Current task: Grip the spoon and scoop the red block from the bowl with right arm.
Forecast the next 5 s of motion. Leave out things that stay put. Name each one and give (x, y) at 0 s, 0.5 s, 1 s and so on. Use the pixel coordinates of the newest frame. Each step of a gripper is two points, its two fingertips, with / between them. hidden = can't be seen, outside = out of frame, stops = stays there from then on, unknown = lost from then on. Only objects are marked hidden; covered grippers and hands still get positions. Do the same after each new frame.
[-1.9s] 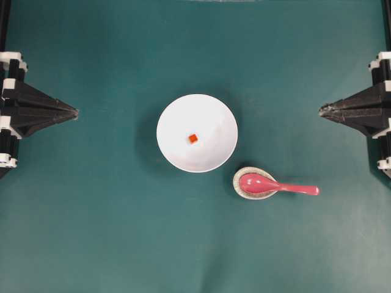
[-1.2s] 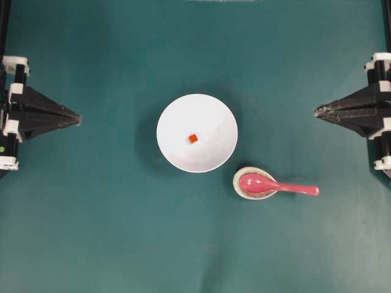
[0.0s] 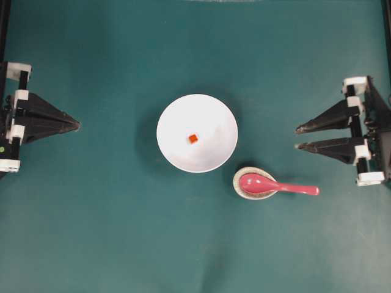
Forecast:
robot's right gripper: (304, 157)/(299, 122) (309, 178)/(301, 146) (313, 186)/(306, 156) (305, 198)/(300, 169) (299, 192)/(298, 164) (298, 196)/(299, 169) (297, 200)/(298, 173) (299, 202)/(299, 174) (302, 201)/(301, 173) stops

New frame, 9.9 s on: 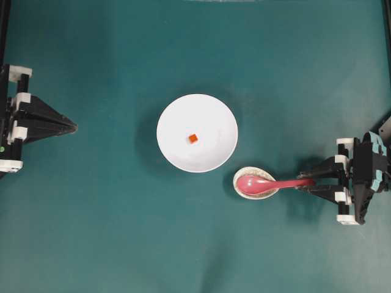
pink spoon: (271, 184) (271, 184) (271, 186) (272, 186) (272, 186) (272, 186) (272, 187) (270, 184) (266, 179) (256, 169) (241, 151)
robot's right gripper: (301, 194)/(302, 169) (301, 195)/(301, 171) (302, 198)/(302, 171) (301, 201)/(301, 172) (301, 201)/(301, 172) (300, 200)/(300, 174) (300, 199)/(300, 177) (299, 201)/(298, 179) (298, 191)/(297, 169) (289, 182)/(289, 159) (272, 159)/(274, 139)

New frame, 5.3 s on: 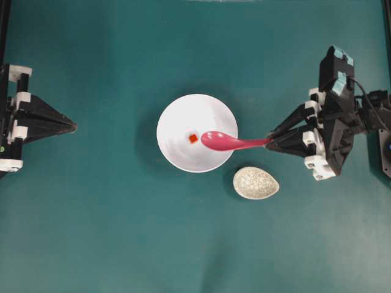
pink spoon: (236, 142) (223, 141) (210, 147) (212, 134) (215, 129) (219, 137) (211, 137) (202, 134) (197, 129) (192, 128) (189, 129)
small red block: (193, 139) (193, 139) (193, 139) (193, 139) (193, 139) (193, 139) (187, 135) (183, 130) (178, 126) (173, 126) (171, 128)
robot's right gripper: (267, 149)/(270, 129) (255, 145)/(257, 124) (237, 148)/(238, 126) (230, 136)/(232, 115) (230, 126)/(235, 105) (233, 137)/(237, 116) (222, 137)/(226, 116) (212, 136)/(216, 115) (209, 131)/(213, 109) (202, 129)/(207, 108) (201, 130)/(206, 108)

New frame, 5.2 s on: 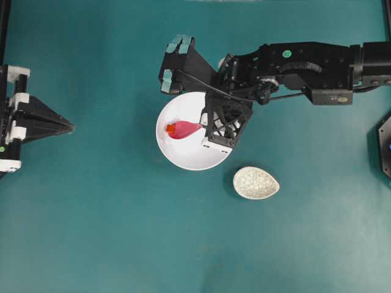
pink spoon: (188, 129) (187, 131) (191, 132) (200, 132) (214, 131) (221, 131) (215, 133) (201, 133) (189, 130) (185, 129) (184, 129)
small red block: (170, 128) (167, 128) (183, 133) (203, 139) hidden (195, 135) (192, 134) (182, 132) (172, 128) (168, 127) (166, 128)
robot's right gripper: (199, 131)/(204, 110) (202, 133)/(208, 112) (204, 135)/(210, 114) (217, 137)/(223, 116) (233, 133)/(239, 111) (231, 133)/(237, 112) (225, 135)/(231, 114) (211, 136)/(217, 115) (200, 132)/(206, 111) (196, 130)/(202, 109) (196, 133)/(202, 112)

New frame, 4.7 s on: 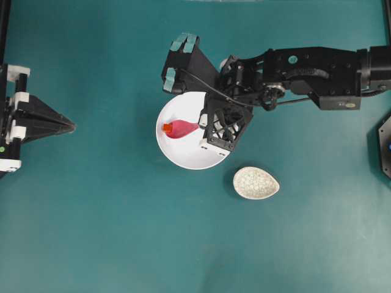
pink spoon: (185, 128) (184, 129) (184, 130) (186, 131) (196, 130) (206, 130) (211, 127) (206, 124) (208, 120) stops
small red block: (167, 128) (166, 129) (166, 130) (167, 131) (177, 129) (189, 127) (193, 124) (187, 122) (188, 118) stops
robot's right gripper: (197, 132)/(203, 110) (198, 133)/(204, 112) (201, 136)/(207, 114) (206, 138)/(211, 116) (218, 141)/(222, 119) (234, 138)/(238, 116) (242, 136)/(245, 114) (237, 133)/(240, 110) (240, 129)/(243, 106) stops

